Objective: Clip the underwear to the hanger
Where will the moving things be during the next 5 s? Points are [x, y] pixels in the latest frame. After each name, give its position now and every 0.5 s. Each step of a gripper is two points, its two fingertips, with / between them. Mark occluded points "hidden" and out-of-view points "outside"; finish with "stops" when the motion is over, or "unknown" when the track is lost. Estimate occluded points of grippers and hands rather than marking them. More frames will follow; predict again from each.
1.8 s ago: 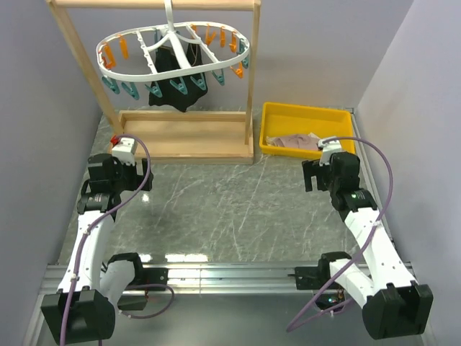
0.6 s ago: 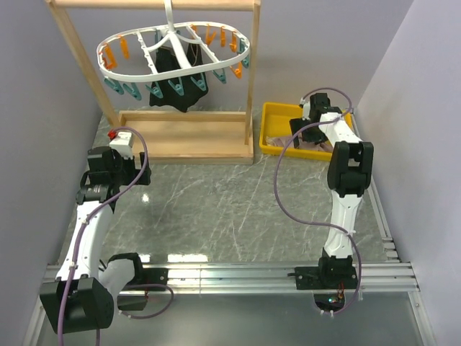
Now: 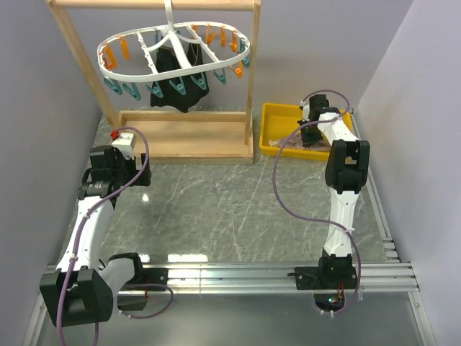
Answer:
pink underwear: [300, 142] [280, 153] [261, 163] [252, 207] [253, 214] [253, 213] [253, 213] [249, 208] [245, 209] stops
robot's left gripper: [125, 172]/[150, 174] [128, 169]/[153, 171] [138, 168]/[160, 172] [143, 172]/[163, 179] [185, 176]/[196, 190] [232, 186]/[236, 199] [239, 194]/[240, 197] [215, 181]/[215, 181] [198, 214]/[198, 214] stops
robot's right gripper: [305, 147]/[305, 147] [311, 114]/[311, 114] [272, 143]/[272, 143] [252, 217]/[255, 212] [271, 195]/[280, 189] [272, 192]/[281, 191] [272, 191]/[273, 191] [279, 196]/[279, 196] [280, 195]/[285, 193] [242, 184]/[247, 181] [235, 195]/[240, 190]

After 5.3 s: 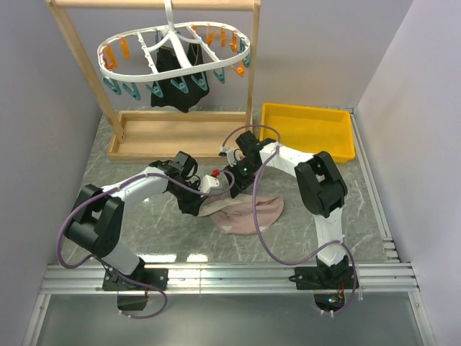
pink underwear: [244, 213] [236, 205] [234, 184] [229, 198] [223, 212] [220, 218] [218, 211] stops
robot's left gripper: [197, 214]/[197, 214] [188, 195]/[188, 195] [180, 172]/[180, 172] [165, 184]/[165, 184] [164, 202]/[164, 202] [172, 196]/[172, 196] [172, 184]/[178, 188] [161, 173]/[178, 193] [138, 146]/[165, 154] [101, 112]/[125, 106] [115, 95]/[124, 91]
robot's right gripper: [232, 197]/[237, 193] [243, 178]/[243, 178] [275, 151]/[275, 151] [280, 172]/[280, 172] [270, 186]/[270, 186] [259, 187]/[259, 187] [254, 173]/[265, 168] [273, 155]/[291, 145] [274, 133]/[296, 118] [211, 138]/[226, 116] [174, 112]/[188, 95]

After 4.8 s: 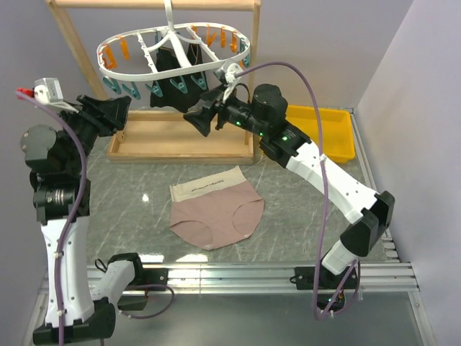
robot's left gripper: [113, 99]/[127, 95] [112, 89]/[121, 85] [119, 87]/[125, 84] [127, 84]/[127, 84] [130, 84]/[130, 84] [132, 86]/[132, 86] [124, 91]/[137, 89] [128, 93]/[140, 92] [128, 87]/[138, 85] [134, 85]/[144, 83] [136, 83]/[138, 82]
robot's right gripper: [183, 115]/[198, 96] [157, 118]/[168, 101] [146, 114]/[157, 99] [139, 111]/[149, 95] [137, 101]/[147, 87] [138, 101]/[144, 92] [140, 98]/[142, 95] stops

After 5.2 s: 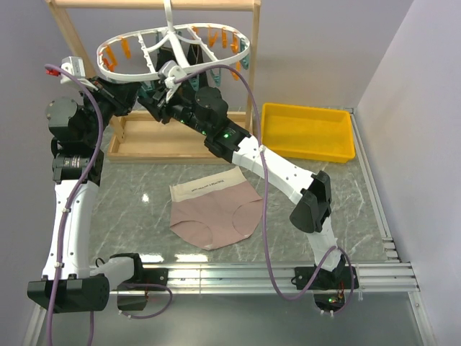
pink underwear: [216, 209] [216, 209] [216, 209] [216, 209] [216, 209] [217, 209] [218, 208] [212, 198] [196, 179] [174, 160] [162, 150]
robot's right gripper: [137, 100]/[141, 94] [150, 134]/[158, 121] [170, 171]/[178, 160] [171, 196]/[187, 185] [171, 199]/[188, 188] [178, 197]/[195, 187] [189, 191]/[189, 191] [195, 181]/[195, 181] [174, 148]/[174, 148] [161, 139]/[161, 139] [154, 117]/[154, 117]

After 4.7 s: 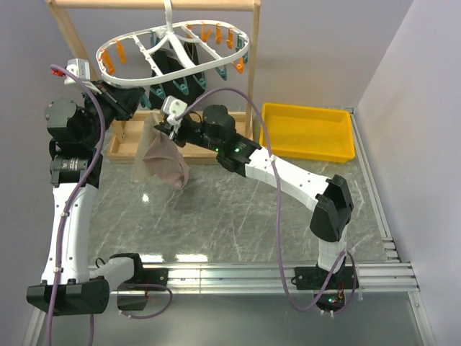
pink underwear: [161, 152] [164, 148] [164, 146] [163, 144] [160, 143] [160, 143] [160, 142] [159, 141] stops
robot's left gripper: [140, 88]/[141, 88] [141, 89]/[142, 89] [141, 89]/[142, 89] [141, 89]/[142, 89] [142, 90]/[143, 90] [142, 90]/[143, 90] [142, 90]/[143, 90] [142, 90]/[143, 90] [141, 90]/[144, 90] [137, 91]/[148, 90] [129, 88]/[149, 87]
robot's right gripper: [155, 125]/[155, 125] [155, 123]/[155, 123] [155, 121]/[155, 121] [155, 115]/[155, 115] [152, 112]/[152, 112] [152, 112]/[152, 112] [152, 111]/[152, 111] [151, 109]/[151, 109] [150, 108]/[150, 108] [149, 101]/[149, 101] [149, 102]/[149, 102]

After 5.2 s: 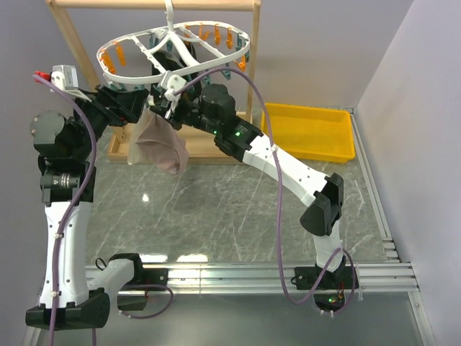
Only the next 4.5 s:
pink underwear: [157, 141] [166, 148] [170, 152] [168, 150] [166, 148] [165, 144] [164, 145] [164, 145] [163, 145] [163, 149]
robot's left gripper: [124, 90]/[145, 89] [105, 111]/[127, 103] [116, 139]/[127, 133] [139, 150]/[157, 145] [145, 153]/[161, 148] [128, 159]/[138, 153] [135, 160]/[144, 157] [131, 160]/[138, 158] [136, 157]/[140, 153] [150, 142]/[154, 140]
robot's right gripper: [150, 107]/[150, 107] [153, 125]/[158, 116] [162, 132]/[169, 119] [198, 135]/[208, 128] [196, 142]/[203, 140] [186, 138]/[192, 135] [184, 140]/[191, 136] [178, 134]/[183, 132] [173, 134]/[180, 131] [167, 144]/[174, 140]

